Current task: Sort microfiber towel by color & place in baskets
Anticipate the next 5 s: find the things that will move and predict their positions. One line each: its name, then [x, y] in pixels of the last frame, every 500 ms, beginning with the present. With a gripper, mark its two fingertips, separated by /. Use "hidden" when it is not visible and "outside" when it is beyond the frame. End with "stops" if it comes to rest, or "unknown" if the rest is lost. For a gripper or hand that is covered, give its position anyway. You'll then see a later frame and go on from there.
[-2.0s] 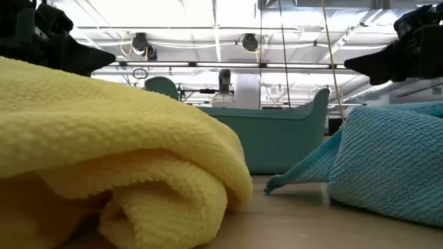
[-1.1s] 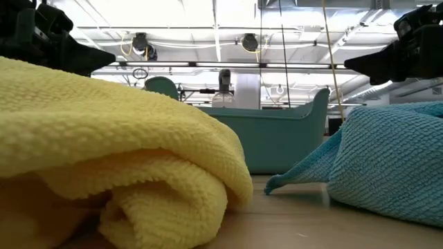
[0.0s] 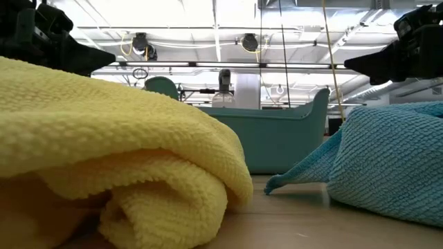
robot's right gripper: [344, 64]/[344, 64] [344, 64]/[344, 64] [344, 62]/[344, 62] [346, 59]/[346, 59] [351, 19]/[351, 19] outside outside outside [370, 59]/[369, 61] [393, 73]/[383, 79] [391, 100]/[376, 98]

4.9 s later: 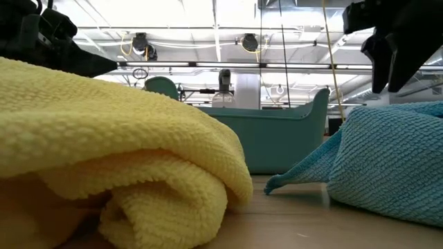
yellow microfiber towel: hidden hidden hidden hidden [379, 99] [294, 6] [220, 1] [148, 1] [141, 1] [159, 4] [159, 3]
robot's left gripper: [115, 68]/[114, 67] [115, 68]/[114, 67] [115, 68]/[114, 67] [115, 68]/[114, 67] [115, 65]/[114, 65] [115, 40]/[115, 39] [122, 5]/outside outside outside outside outside
robot's right gripper: [390, 94]/[375, 95] [417, 135]/[397, 124] [428, 182]/[409, 165] [423, 186]/[418, 181] [376, 102]/[375, 103] outside outside outside outside outside outside

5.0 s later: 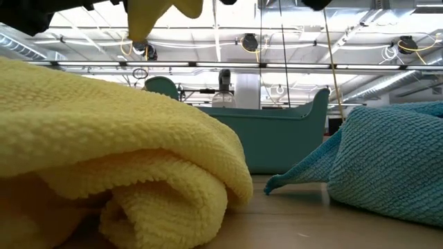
yellow microfiber towel: [159, 3] [157, 1] [155, 0] [154, 1] [153, 2] [153, 2] [153, 2] [153, 3] [151, 3] [146, 3] [153, 3]

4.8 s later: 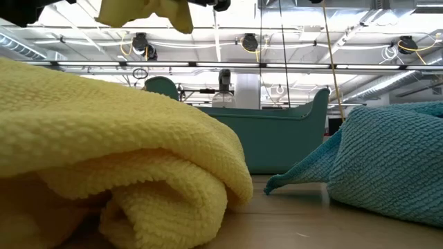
yellow microfiber towel: [145, 4] [164, 2] [170, 1] [161, 0] [164, 0] [164, 0] [164, 1] [178, 3] [199, 5] [233, 18] [307, 72]
robot's right gripper: outside outside outside outside outside outside outside outside outside [237, 15]/[238, 14] [306, 75]/[308, 74]

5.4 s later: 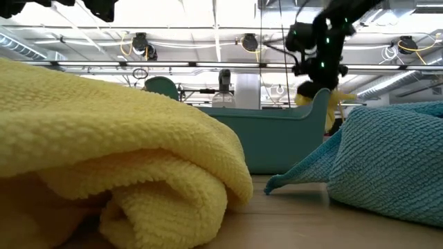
yellow microfiber towel: [323, 107] hidden hidden [329, 138] [329, 142] [330, 142] [330, 142] hidden hidden [328, 144] [328, 144]
robot's left gripper: outside outside outside outside outside outside outside outside outside outside [118, 51]/outside
robot's right gripper: [318, 108]/[319, 107] [329, 136]/[330, 135] [329, 138]/[338, 131] [329, 120]/[342, 115] [325, 139]/[326, 139] [322, 131]/[323, 131] [333, 138]/[333, 138] [335, 135]/[335, 135] [317, 99]/[317, 99] [313, 51]/[313, 51] [316, 48]/[316, 48]

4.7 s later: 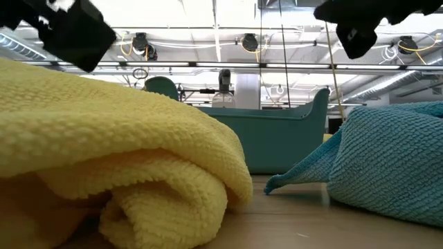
yellow microfiber towel: [111, 163] [121, 172] [132, 181] [125, 167] [154, 28] [162, 22] [171, 17] [180, 17] [211, 14] [266, 12] [303, 34]
robot's left gripper: [111, 40]/outside [120, 92]/outside [143, 198]/[105, 202] [124, 157]/[113, 157] outside outside outside outside outside outside outside/[201, 8]
robot's right gripper: [313, 14]/[313, 15] [308, 52]/[308, 53] [295, 1]/[294, 2] outside outside outside outside/[181, 8] outside outside outside outside

